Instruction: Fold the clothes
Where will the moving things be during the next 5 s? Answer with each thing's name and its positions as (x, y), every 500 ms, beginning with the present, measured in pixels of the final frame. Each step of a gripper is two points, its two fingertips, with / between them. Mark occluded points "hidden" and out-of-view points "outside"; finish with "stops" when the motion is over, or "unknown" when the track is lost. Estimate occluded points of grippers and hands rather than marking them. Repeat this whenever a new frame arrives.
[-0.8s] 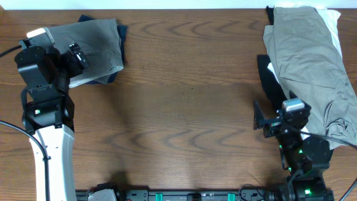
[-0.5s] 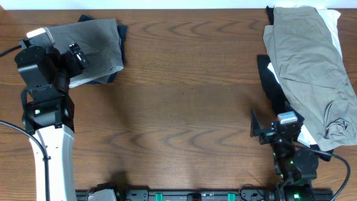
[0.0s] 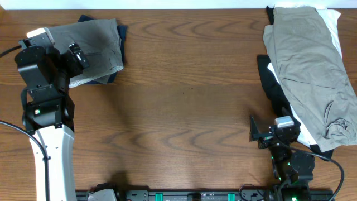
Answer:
robot's left gripper: (43, 54)/(75, 43) (43, 54)/(75, 43) (43, 54)/(75, 43) (44, 56)/(76, 45) (68, 93)/(98, 85) (93, 115)/(121, 113) (97, 115)/(126, 116) stops

